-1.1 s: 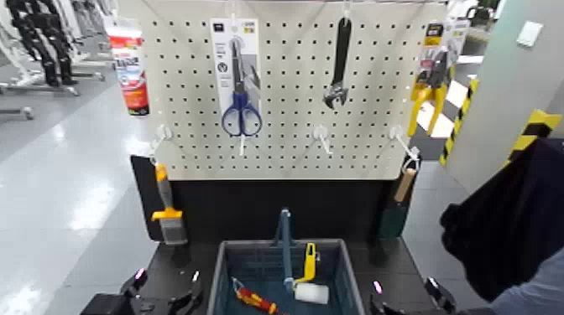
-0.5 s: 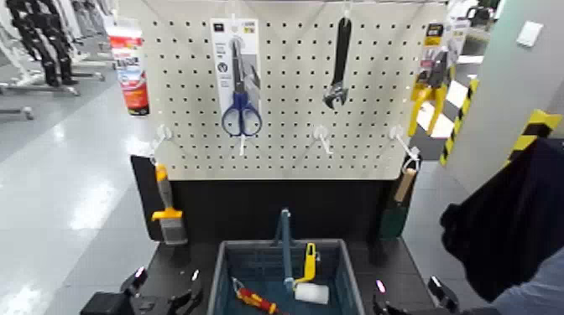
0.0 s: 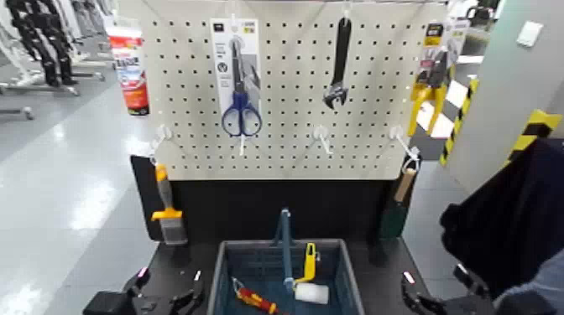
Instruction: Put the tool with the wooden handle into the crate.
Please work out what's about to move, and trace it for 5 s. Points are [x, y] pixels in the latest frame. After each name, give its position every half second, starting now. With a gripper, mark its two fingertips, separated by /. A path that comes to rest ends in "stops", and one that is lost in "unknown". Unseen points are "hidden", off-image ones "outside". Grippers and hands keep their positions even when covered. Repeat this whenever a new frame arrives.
green trowel with wooden handle: [397, 205] [397, 205] [397, 205] [397, 205] [397, 205] [397, 205] [397, 205] [398, 204] [400, 203] [382, 206] [360, 209]
robot's right gripper: [404, 282]/[456, 271] [429, 262]/[477, 248] [427, 243]/[467, 225] [418, 230]/[451, 210] [404, 217]/[434, 196] [391, 210]/[416, 190] [388, 198]/[397, 190] [392, 197]/[395, 195] [393, 192]/[397, 190] [383, 187]/[387, 184] [361, 180]/[364, 177]

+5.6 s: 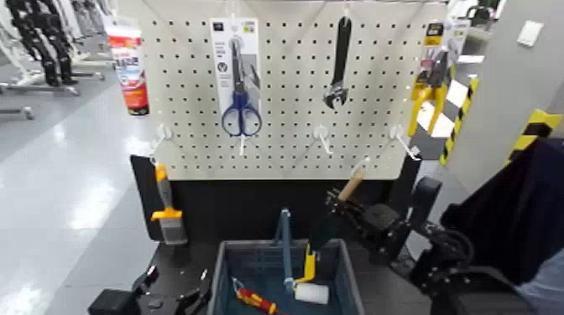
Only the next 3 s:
green trowel with wooden handle: [334, 212] [315, 237] [304, 256] [301, 272] [305, 284] [310, 297] [313, 304]
robot's right gripper: [328, 200]/[332, 198] [307, 230]/[310, 228] [294, 245]/[297, 243] [294, 245]/[310, 235] [311, 241]/[340, 222] [339, 231]/[381, 217] [364, 255]/[418, 249]

